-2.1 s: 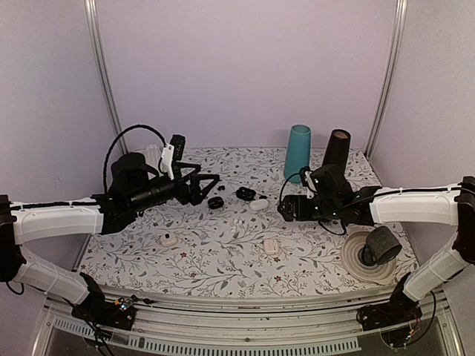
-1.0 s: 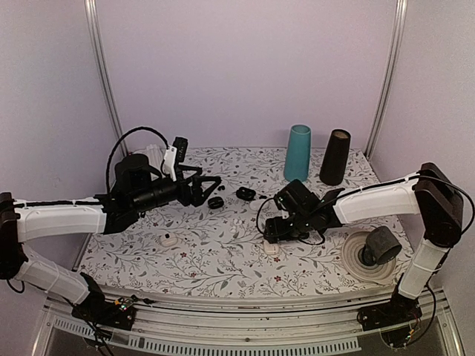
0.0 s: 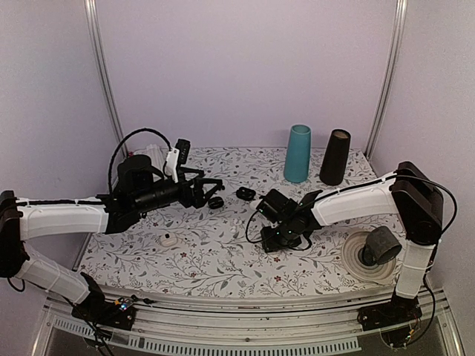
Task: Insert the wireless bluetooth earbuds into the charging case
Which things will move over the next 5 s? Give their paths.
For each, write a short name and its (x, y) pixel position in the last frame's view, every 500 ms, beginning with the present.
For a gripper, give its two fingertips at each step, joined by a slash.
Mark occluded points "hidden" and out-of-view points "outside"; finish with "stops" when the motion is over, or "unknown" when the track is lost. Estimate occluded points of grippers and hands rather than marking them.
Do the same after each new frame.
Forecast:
white charging case: hidden hidden (263, 226) (258, 204) (253, 190) (252, 186) (250, 186) (249, 185) (249, 183) (244, 180) (243, 188)
robot's left gripper: (205, 174)/(222, 183) (207, 175)/(223, 183) (217, 183)/(231, 196) (226, 193)/(237, 198) (236, 202)/(248, 204) (243, 195)/(253, 198) (244, 194)/(256, 199) (246, 189)/(256, 193) (248, 188)/(253, 190) (242, 189)/(247, 190) (240, 191)/(244, 195)
robot's right gripper: (264, 246)/(279, 244) (266, 243)/(279, 241) (261, 225)/(274, 224) (254, 201)/(267, 203) (246, 180)/(257, 187) (245, 178)/(255, 185) (244, 181)/(254, 188) (243, 181)/(253, 189) (243, 179)/(252, 187) (241, 175)/(259, 191) (257, 166)/(270, 180)

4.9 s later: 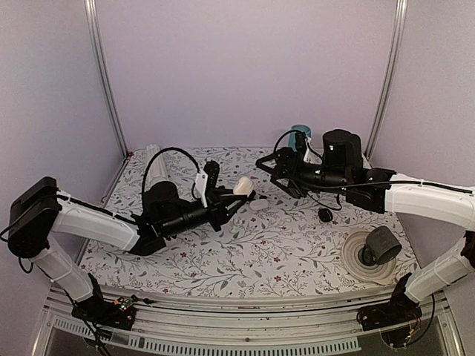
white charging case: (243, 188) (243, 189) (248, 195) (247, 198) (248, 198) (249, 198) (253, 191) (262, 174) (268, 158) (268, 149) (263, 150)
robot's left gripper: (241, 193)/(245, 197) (239, 192)/(244, 198) (242, 201)/(246, 208) (240, 195)/(243, 200) (239, 194)/(242, 200) (242, 197)/(245, 202) (239, 189)/(251, 210) (235, 184)/(256, 212) (232, 170)/(245, 181) (248, 174)/(249, 176) (249, 163)/(247, 164)
robot's right gripper: (257, 163)/(271, 179) (258, 169)/(268, 184) (252, 186)/(261, 198) (252, 193)/(259, 203) (251, 196)/(258, 203) (252, 200)/(254, 203) (254, 196)/(256, 199) (266, 178)/(268, 180) (274, 164)/(275, 165) (269, 158)/(270, 158) (263, 162)/(263, 162)

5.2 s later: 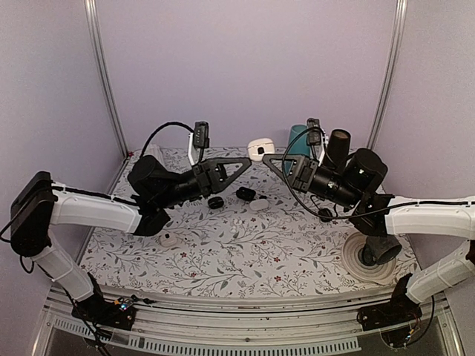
white charging case: (261, 150) (257, 154) (256, 156) (256, 158) (252, 163) (254, 171) (253, 169) (252, 165) stops
robot's left gripper: (249, 160)/(248, 161) (251, 160)/(250, 161) (252, 161)/(251, 161) (251, 163)/(250, 164) (247, 169)/(246, 170) (248, 175)/(248, 176) (248, 173)/(247, 174) (251, 170)/(249, 171) (253, 166)/(251, 167) stops
robot's right gripper: (263, 160)/(264, 160) (260, 163)/(261, 164) (259, 165)/(259, 165) (255, 173)/(259, 173) (263, 169)/(268, 169) (261, 173)/(263, 172) (261, 169)/(261, 169) (259, 166)/(260, 166) stops

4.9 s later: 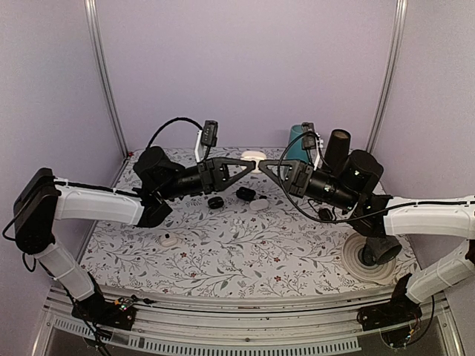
white charging case: (253, 162) (252, 169) (250, 175) (250, 177) (240, 168) (236, 164) stops
robot's left gripper: (254, 166)/(253, 166) (253, 172)/(252, 175) (251, 185)/(250, 190) (249, 180)/(249, 185) (239, 170)/(240, 175) (235, 166)/(235, 170) stops
robot's right gripper: (261, 164)/(261, 164) (263, 165)/(268, 166) (264, 163)/(270, 165) (263, 167)/(277, 172) (266, 201)/(291, 205) (268, 219)/(289, 222) (267, 217)/(285, 218) (268, 216)/(280, 214) (267, 217)/(276, 214) (267, 217)/(274, 215) (269, 218)/(272, 216)

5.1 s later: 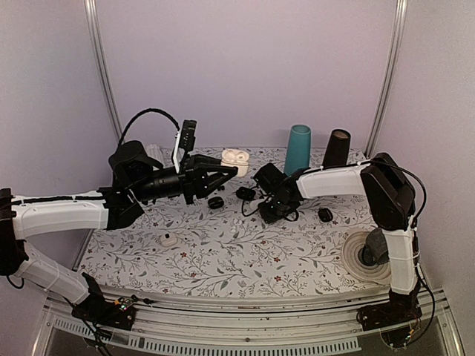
white charging case: (235, 163) (231, 161) (227, 163) (229, 171) (237, 178) (245, 181) (251, 178) (252, 176) (251, 172) (249, 168) (248, 166)
white earbud: hidden hidden hidden hidden hidden (265, 159) (253, 163) (246, 165) hidden hidden hidden
robot's left gripper: (233, 166)/(234, 170) (230, 162)/(231, 166) (224, 165)/(226, 168) (228, 173)/(230, 176) (234, 181)/(236, 184) (244, 184)/(245, 188) (251, 180)/(252, 184) (254, 178)/(255, 182) (253, 176)/(254, 181) (251, 171)/(252, 175) (249, 168)/(251, 172)
robot's right gripper: (269, 218)/(272, 216) (274, 219)/(277, 218) (275, 201)/(278, 200) (277, 179)/(280, 179) (275, 158)/(278, 158) (262, 152)/(264, 152) (251, 154)/(253, 153) (244, 159)/(246, 159) stops

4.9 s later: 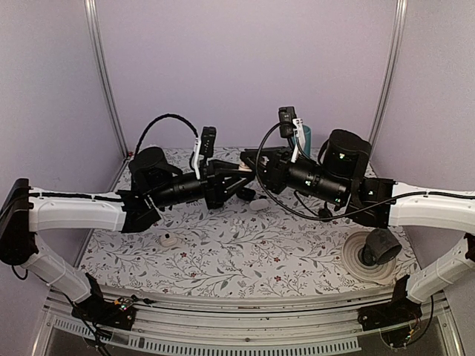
white charging case: (249, 166) (247, 165) (247, 165) (247, 165) (245, 164) stops
robot's left gripper: (250, 169)/(252, 173) (246, 167)/(249, 172) (246, 168)/(249, 173) (246, 168)/(248, 172) (243, 167)/(246, 171) (242, 166)/(245, 170) (240, 162)/(243, 167) (241, 164)/(243, 168) stops
robot's right gripper: (241, 157)/(243, 156) (240, 159)/(242, 158) (239, 160)/(242, 158) (239, 160)/(243, 158) (237, 162)/(244, 159) (237, 160)/(247, 157) (241, 149)/(257, 146) (231, 147)/(262, 143) (233, 153)/(265, 149) (235, 153)/(266, 149) (239, 157)/(269, 152)

